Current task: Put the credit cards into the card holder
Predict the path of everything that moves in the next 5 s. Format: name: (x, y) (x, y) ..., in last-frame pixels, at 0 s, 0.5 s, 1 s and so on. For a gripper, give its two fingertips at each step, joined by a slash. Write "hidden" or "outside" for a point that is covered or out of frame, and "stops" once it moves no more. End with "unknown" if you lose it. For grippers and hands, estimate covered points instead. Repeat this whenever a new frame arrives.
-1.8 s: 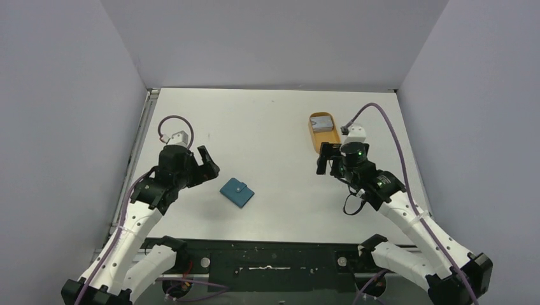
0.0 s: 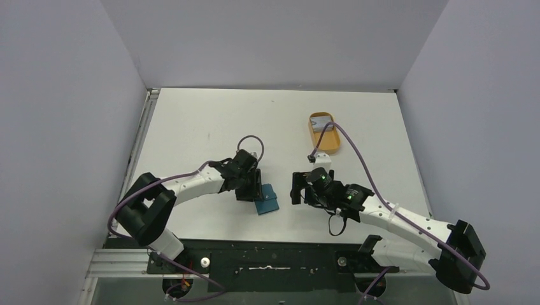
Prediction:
robot's left gripper: (253, 199)/(263, 198) (254, 194)/(260, 192) (261, 191)/(262, 191) (260, 192)/(261, 191) (262, 192)/(263, 191) (262, 192)/(263, 191) (263, 191)/(264, 190) (264, 190)/(265, 189) (265, 190)/(266, 189) (263, 191)/(267, 188) (242, 188)/(263, 181)
robot's right gripper: (291, 194)/(314, 192) (276, 198)/(296, 194) (271, 196)/(285, 193) (262, 198)/(274, 194) (261, 198)/(273, 193) (264, 199)/(274, 193) (266, 197)/(271, 195) (271, 196)/(273, 195) (277, 191)/(279, 191) (273, 193)/(285, 188) (275, 190)/(298, 183)

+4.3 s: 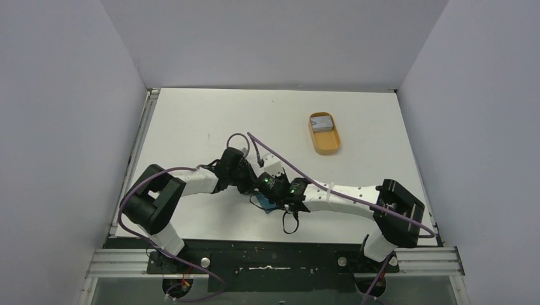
robot's left gripper: (265, 190)/(266, 189) (253, 190)/(268, 183) (239, 198)/(258, 190) (248, 202)/(262, 196) (260, 197)/(265, 195) (264, 189)/(267, 188) (271, 189)/(272, 189) stops
robot's right gripper: (273, 191)/(281, 188) (275, 194)/(297, 187) (279, 186)/(301, 181) (281, 195)/(301, 192) (281, 200)/(299, 196) (282, 199)/(300, 195) (273, 197)/(287, 192) (269, 196)/(283, 191) stops

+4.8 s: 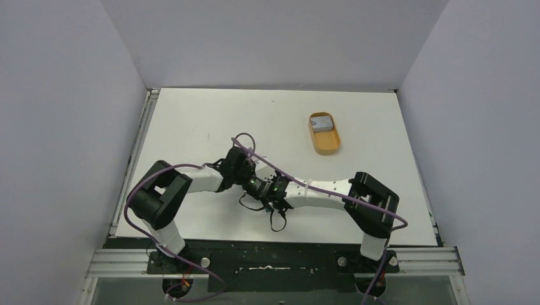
robot's right gripper: (271, 195)/(282, 190) (271, 196)/(280, 191) (273, 195)/(278, 193) (277, 194)/(278, 193) (276, 195)/(286, 190) (273, 195)/(289, 187) (274, 194)/(284, 189) (276, 193)/(280, 192) (277, 193)/(280, 192) stops

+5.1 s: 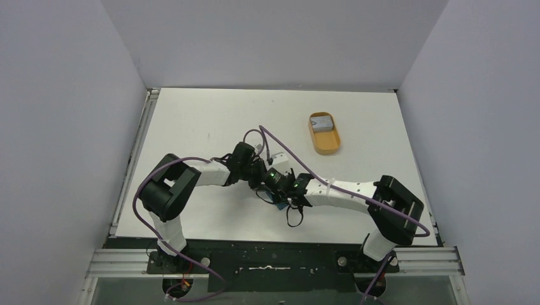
robot's left gripper: (276, 189)/(277, 189) (276, 189)/(277, 189) (276, 189)/(277, 189) (276, 189)/(277, 188) (277, 189)/(278, 189) (265, 191)/(276, 187) (255, 204)/(269, 198) (265, 203)/(269, 200) (270, 201)/(272, 200) (265, 199)/(266, 199) (263, 197)/(264, 197)
robot's right gripper: (278, 194)/(288, 191) (277, 194)/(288, 189) (278, 193)/(286, 190) (278, 193)/(286, 191) (284, 190)/(295, 188) (288, 183)/(302, 182) (285, 190)/(294, 189) (282, 202)/(290, 201) (285, 202)/(297, 201) (273, 190)/(286, 188) (266, 193)/(278, 192)

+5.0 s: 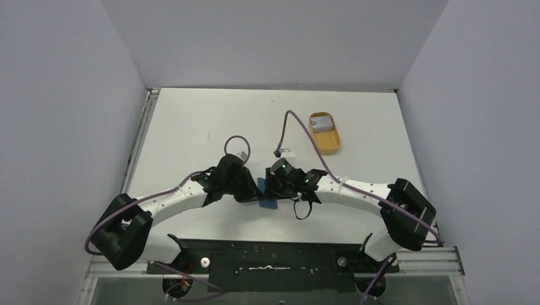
teal card holder: (267, 193) (266, 192) (266, 191) (265, 191) (269, 191) (279, 191) stops
robot's left gripper: (263, 198)/(264, 197) (261, 197)/(263, 196) (262, 196)/(263, 195) (261, 195)/(262, 194) (263, 195)/(265, 194) (273, 195)/(275, 194) (274, 194)/(275, 194) (274, 194)/(275, 194) (268, 198)/(278, 194) (265, 194)/(281, 188) (267, 193)/(283, 187)
robot's right gripper: (266, 193)/(278, 192) (267, 192)/(276, 191) (269, 190)/(271, 190) (270, 190)/(272, 190) (297, 192)/(299, 192) (294, 195)/(310, 196) (280, 189)/(296, 189) (290, 188)/(296, 188) (294, 185)/(296, 185) (292, 187)/(294, 187) (289, 187)/(291, 186)

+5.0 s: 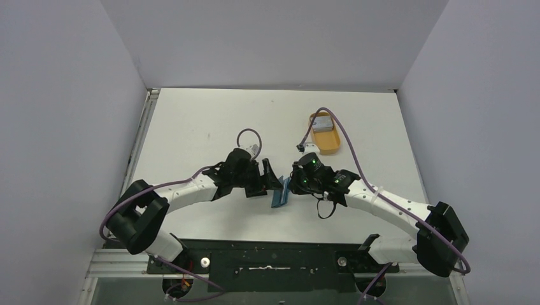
teal card holder: (281, 192) (279, 192) (280, 191) (279, 194) (281, 196) (283, 198) (284, 199) (286, 200) stops
robot's left gripper: (267, 193)/(283, 187) (272, 194)/(279, 192) (275, 191)/(276, 191) (262, 195)/(264, 195) (262, 198)/(263, 198) (262, 198)/(264, 198) (263, 199)/(264, 199) (263, 199)/(266, 198) (260, 191)/(274, 188) (271, 189)/(284, 186) (273, 188)/(284, 185)
robot's right gripper: (289, 187)/(291, 186) (288, 187)/(291, 187) (293, 189)/(295, 189) (302, 188)/(305, 188) (308, 199)/(320, 199) (303, 186)/(314, 186) (287, 194)/(294, 194) (291, 196)/(297, 196) (291, 195)/(297, 195) (286, 195)/(297, 194) (283, 192)/(297, 192)

